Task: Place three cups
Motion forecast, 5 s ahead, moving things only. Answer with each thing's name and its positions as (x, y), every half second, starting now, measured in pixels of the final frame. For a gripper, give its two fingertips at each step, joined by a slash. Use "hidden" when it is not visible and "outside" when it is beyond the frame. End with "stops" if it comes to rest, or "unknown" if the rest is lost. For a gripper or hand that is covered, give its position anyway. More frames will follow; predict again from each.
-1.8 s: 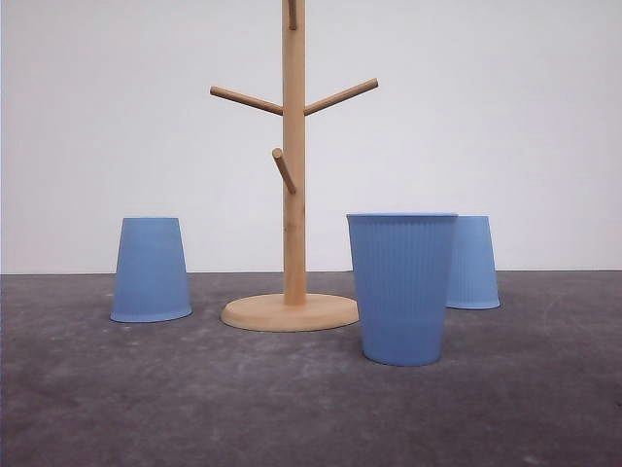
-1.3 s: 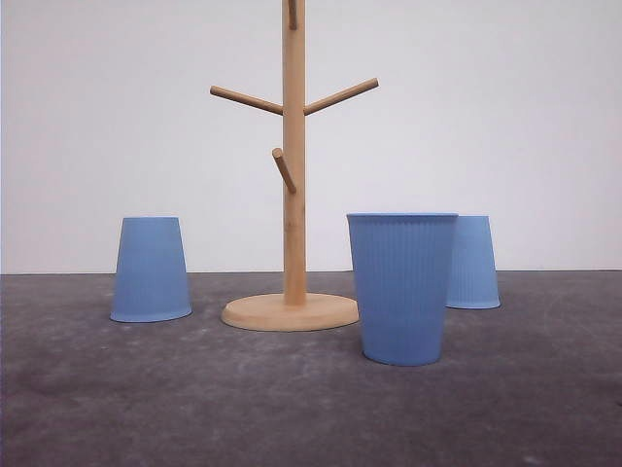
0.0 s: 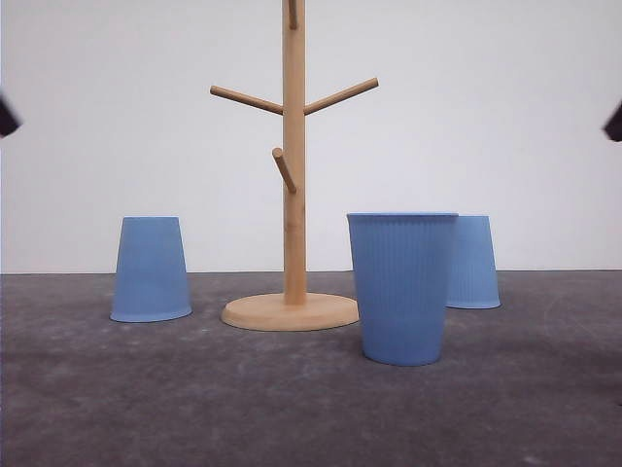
blue ribbed cup: (151, 270) (151, 270) (151, 270) (151, 270) (151, 270) (151, 270) (151, 270) (150, 269) (141, 247) (113, 159) (137, 89)
left gripper: (18, 125)/(2, 136) (51, 130)/(12, 146) (84, 134)/(23, 156) (139, 154)/(64, 178) (187, 201)/(110, 217) (197, 235)/(121, 247) (191, 239)/(125, 248) (185, 239)/(126, 245) (175, 217)/(114, 224) (133, 121)/(76, 153) (142, 47)/(105, 99)
right gripper: (605, 129)/(613, 139) (575, 122)/(600, 139) (545, 114)/(586, 138) (530, 110)/(579, 138) (530, 110)/(579, 138) (530, 110)/(579, 138) (530, 110)/(579, 138) (530, 110)/(579, 138) (530, 110)/(579, 138) (526, 103)/(577, 132) (522, 96)/(573, 127)

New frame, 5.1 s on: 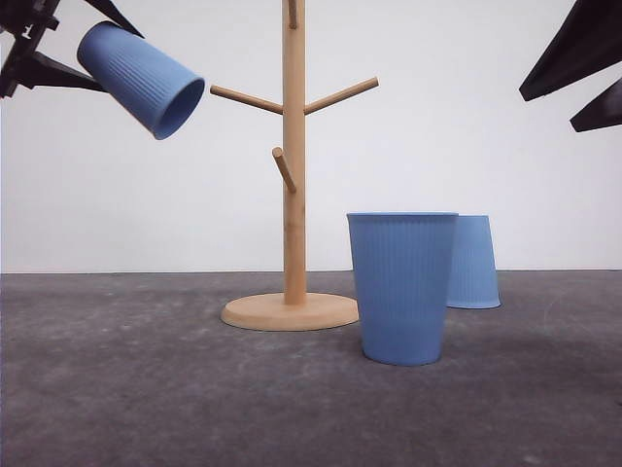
blue ribbed cup: (142, 81) (189, 96) (216, 107) (221, 116) (224, 122) stops
left gripper: (144, 38)/(111, 92) (189, 54)/(161, 111) (210, 65)/(185, 124) (204, 70)/(176, 132) (183, 75)/(150, 137) (104, 83)/(52, 130) (36, 101)/(0, 136) outside outside outside outside
right gripper: (522, 95)/(572, 126) (522, 95)/(572, 126) (522, 95)/(573, 127) (522, 95)/(573, 127) (522, 94)/(573, 127) (522, 94)/(573, 127) (520, 96)/(573, 128) (512, 103)/(573, 129) (472, 134)/(536, 154) (429, 198)/(491, 212) (443, 239)/(492, 249)

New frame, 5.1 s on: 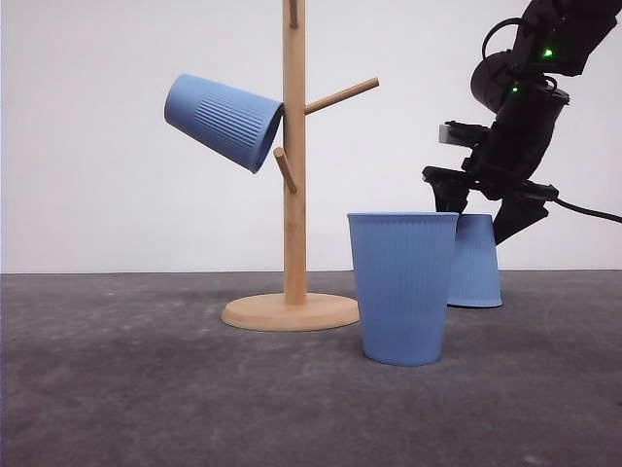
blue ribbed cup: (468, 262) (494, 168) (527, 87) (450, 58) (392, 86) (362, 112) (364, 117) stops
right gripper: (447, 237)/(492, 247) (466, 146)/(521, 159) (515, 43)/(564, 93) (449, 11)/(479, 77) (391, 41)/(421, 104) (360, 69)/(391, 129) (368, 73)/(400, 135) (392, 73)/(431, 135) (430, 42)/(481, 101) (438, 90)/(504, 141) (437, 161)/(509, 201)

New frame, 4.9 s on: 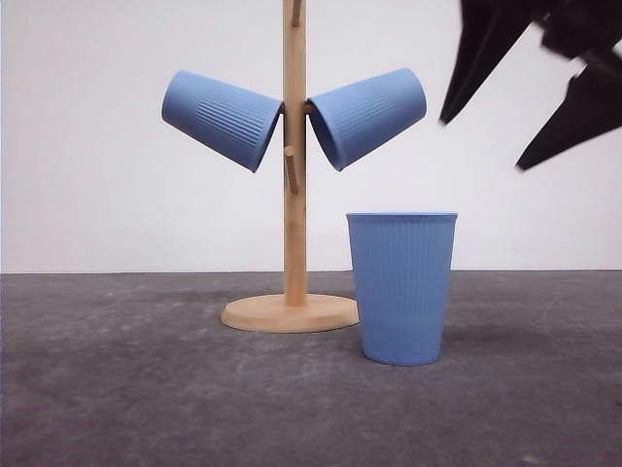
blue ribbed cup: (402, 285) (405, 269) (393, 167) (350, 43) (311, 0) hidden hidden hidden hidden hidden hidden
left gripper: outside outside outside (58, 0)/(13, 148) (133, 0)/(140, 89) (181, 0)/(226, 57) (183, 0)/(234, 36) (181, 0)/(236, 17) (180, 0)/(238, 0) (180, 0)/(237, 0) (217, 6)/(260, 13)
right gripper: (443, 122)/(519, 167) (421, 241)/(481, 269) (407, 169)/(440, 201) (364, 78)/(374, 105) (322, 15)/(330, 31) (298, 1)/(305, 2) (299, 0)/(306, 0) (301, 0)/(309, 0) (303, 0)/(311, 0) (332, 0)/(330, 33) (440, 0)/(435, 52)

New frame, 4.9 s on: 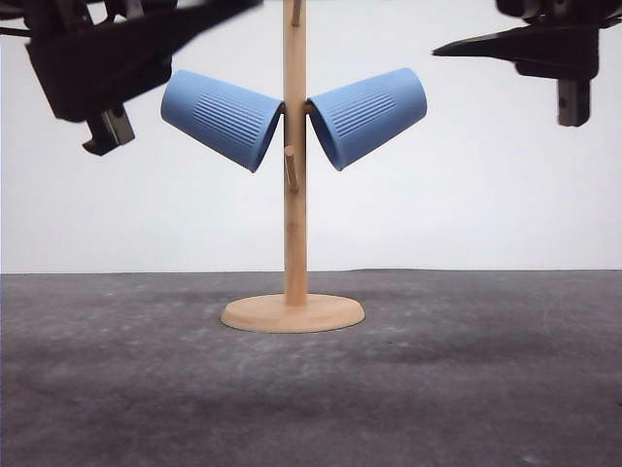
blue ribbed cup: hidden hidden (251, 140) (282, 163) (280, 184) (283, 187) (286, 190) stops
left gripper: (214, 0)/(261, 0) (241, 43)/(248, 96) (268, 82)/(247, 175) (289, 104)/(281, 191) (274, 124)/(261, 208) (221, 124)/(186, 193) (168, 123)/(112, 177) (123, 130)/(67, 172) (79, 144)/(40, 172) (35, 158)/(14, 173) outside
right gripper: (437, 0)/(432, 53) (456, 0)/(450, 50) (471, 0)/(464, 49) (471, 0)/(464, 49) (473, 6)/(468, 54) (483, 34)/(487, 82) (494, 63)/(507, 110) outside outside outside outside

